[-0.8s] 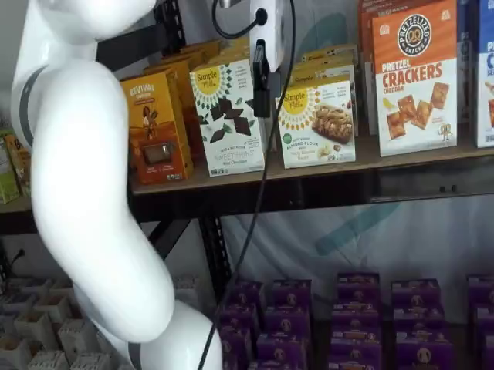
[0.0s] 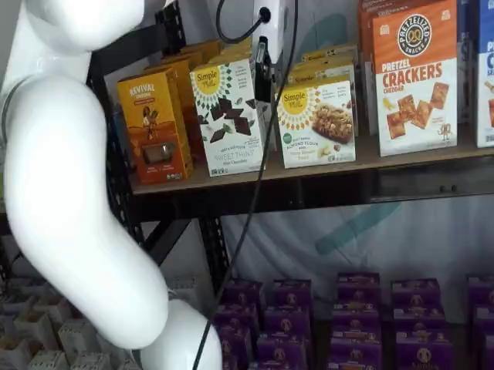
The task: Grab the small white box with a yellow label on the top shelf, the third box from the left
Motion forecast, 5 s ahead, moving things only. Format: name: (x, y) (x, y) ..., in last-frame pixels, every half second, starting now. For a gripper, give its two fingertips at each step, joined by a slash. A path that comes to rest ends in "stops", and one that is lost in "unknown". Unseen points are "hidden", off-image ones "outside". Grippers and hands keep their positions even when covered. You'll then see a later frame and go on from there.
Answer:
small white box with yellow label: (316, 123) (316, 123) (316, 123) (316, 123) (316, 123) (316, 123) (315, 123) (314, 123) (310, 123) (302, 126) (294, 132)
gripper: (262, 100)/(273, 71) (287, 104)/(294, 71) (299, 110)/(304, 83) (299, 117)/(305, 98) (299, 120)/(305, 102) (298, 120)/(303, 105) (299, 118)/(302, 107) (299, 118)/(302, 108) (295, 115)/(298, 108) (287, 115)/(290, 108) (277, 121)/(281, 114)

